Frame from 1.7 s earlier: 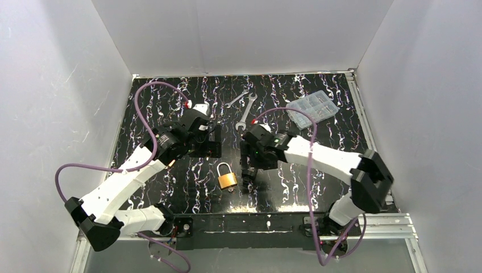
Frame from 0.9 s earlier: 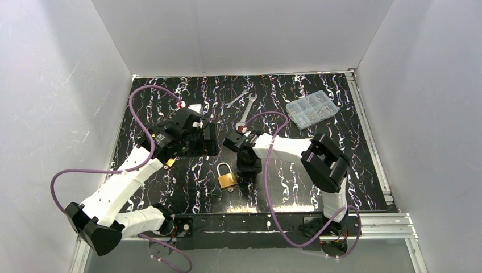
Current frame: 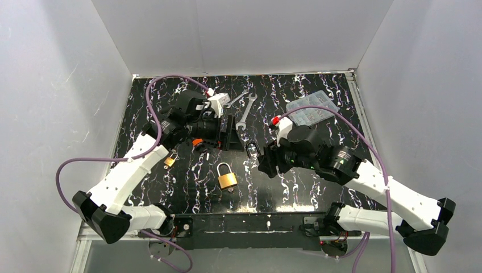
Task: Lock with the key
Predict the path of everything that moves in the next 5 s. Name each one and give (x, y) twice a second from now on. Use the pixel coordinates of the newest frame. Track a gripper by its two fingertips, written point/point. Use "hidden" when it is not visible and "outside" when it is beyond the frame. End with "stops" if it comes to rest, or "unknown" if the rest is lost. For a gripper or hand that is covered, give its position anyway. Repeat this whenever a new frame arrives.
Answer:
black padlock: (258, 155) (259, 160) (260, 164) (259, 164) (259, 164) (253, 149) (254, 137) (255, 126) (252, 118) stops
black-headed key: hidden hidden hidden hidden hidden (268, 159) (270, 147) (272, 136) hidden hidden hidden
left gripper: (244, 150)/(236, 128) (248, 155)/(242, 140) (250, 158)/(247, 149) (250, 160)/(247, 151) (250, 159)/(248, 153) (248, 143)/(246, 137) (246, 132)/(244, 127) (244, 121)/(243, 116) (242, 113)/(240, 109) stops
right gripper: (260, 168)/(262, 156) (262, 173)/(263, 160) (263, 176)/(264, 162) (263, 177)/(264, 163) (262, 177)/(264, 163) (264, 160)/(277, 142) (267, 142)/(279, 124) (270, 124)/(281, 105) (255, 125)/(262, 109) (255, 124)/(263, 112) (256, 127)/(264, 117)

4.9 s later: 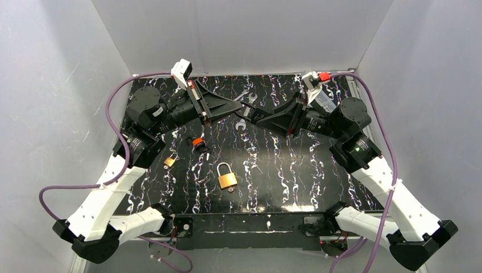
black padlock: (251, 113) (253, 125) (254, 137) (254, 141) (252, 142) (251, 146) (250, 147) (249, 144) (249, 141) stops
left gripper: (243, 109)/(242, 104) (242, 122)/(241, 117) (240, 135)/(240, 130) (239, 138)/(238, 134) (237, 141)/(237, 137) (238, 141)/(237, 137) (239, 140)/(238, 136) (237, 140)/(236, 136) (235, 140)/(234, 136) (238, 140)/(237, 136) (241, 140)/(240, 136)
right gripper: (255, 124)/(264, 114) (258, 134)/(265, 125) (261, 145)/(266, 137) (260, 148)/(265, 140) (259, 150)/(263, 142) (256, 155)/(261, 147) (253, 156)/(258, 148) (252, 148)/(256, 142) (251, 143)/(255, 136) stops

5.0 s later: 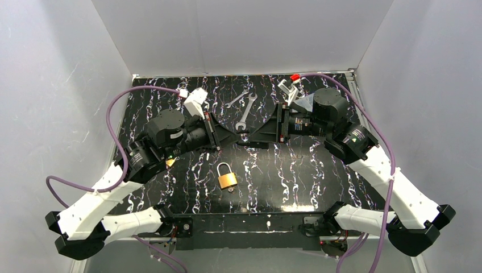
black padlock: (252, 140) (251, 140) (248, 140) (248, 145) (253, 146) (254, 148) (254, 148) (254, 149) (252, 154) (249, 157) (251, 159)
left gripper: (241, 140)/(240, 136) (241, 140)/(241, 136) (238, 141)/(237, 138) (239, 151)/(238, 147) (247, 154)/(245, 151) (248, 156)/(246, 152) (246, 152)/(245, 148) (245, 152)/(243, 147) (242, 156)/(242, 151) (240, 156)/(240, 152) (237, 148)/(232, 139)
right gripper: (249, 140)/(253, 134) (248, 140)/(252, 135) (245, 141)/(248, 136) (240, 139)/(246, 137) (241, 130)/(251, 135) (243, 128)/(255, 135) (246, 131)/(256, 138) (248, 136)/(258, 143) (248, 146)/(256, 149) (248, 159)/(253, 153) (252, 162)/(257, 156)

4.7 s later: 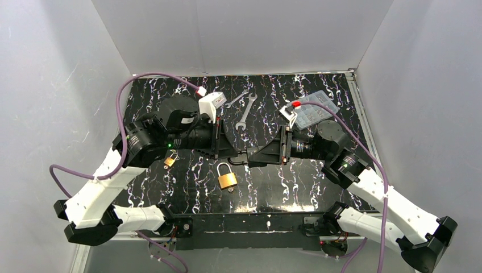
black padlock: (247, 157) (254, 161) (253, 154) (254, 150) (254, 147) (253, 148) (251, 148) (249, 143) (252, 140) (260, 137) (256, 141)
left gripper: (238, 157)/(237, 152) (236, 141)/(229, 128) (240, 149)/(238, 143) (244, 153)/(243, 148) (247, 154)/(244, 149) (246, 155)/(244, 151) (246, 158)/(243, 153) (248, 150)/(245, 145) (251, 147)/(249, 142) (260, 146)/(258, 140) (257, 149)/(256, 143)
right gripper: (249, 160)/(253, 154) (256, 164)/(261, 157) (256, 157)/(261, 151) (256, 154)/(261, 148) (255, 152)/(261, 145) (253, 151)/(257, 144) (251, 150)/(250, 141) (249, 144)/(252, 136) (252, 142)/(255, 134) (259, 138)/(263, 130) (255, 151)/(262, 144)

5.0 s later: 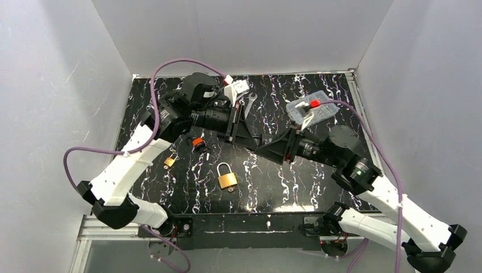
black padlock: (256, 141) (255, 132) (252, 125) (254, 127) (241, 119) (265, 153) (270, 155) (271, 155) hidden hidden hidden
black-headed key: hidden (272, 144) (270, 136) (271, 137) (274, 138) (285, 156) (285, 159) hidden hidden hidden hidden
left gripper: (257, 149)/(255, 143) (253, 129)/(252, 124) (250, 121)/(249, 117) (252, 121)/(251, 116) (240, 116)/(239, 112) (256, 151)/(263, 147) (256, 150)/(272, 142) (247, 138)/(252, 115) (208, 153)/(206, 125) (192, 157)/(186, 129) (186, 155)/(176, 129)
right gripper: (255, 152)/(262, 146) (265, 155)/(270, 147) (267, 142)/(270, 137) (267, 141)/(270, 137) (274, 145)/(277, 140) (284, 157)/(286, 153) (286, 162)/(285, 155) (272, 163)/(276, 141) (233, 172)/(231, 150) (218, 175)/(212, 156) (213, 175)/(206, 159)

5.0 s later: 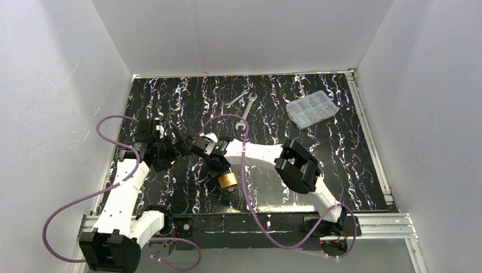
large brass padlock: (227, 176) (234, 183) (231, 185) (232, 186) (233, 188) (233, 189) (233, 189) hidden hidden hidden (246, 178)
left gripper: (186, 155)/(176, 129) (204, 161)/(198, 152) (214, 167)/(212, 161) (219, 177)/(221, 171) (221, 181)/(224, 176) (223, 182)/(226, 177) (221, 181)/(225, 177) (217, 178)/(220, 173) (213, 175)/(217, 171) (215, 169)/(218, 163) (225, 148)/(223, 142)
right gripper: (213, 175)/(206, 159) (225, 188)/(220, 175) (228, 196)/(230, 182) (230, 198)/(234, 185) (231, 201)/(237, 186) (233, 202)/(238, 187) (228, 199)/(237, 189) (226, 204)/(234, 193) (221, 207)/(231, 197) (227, 204)/(237, 196) (242, 190)/(249, 180)

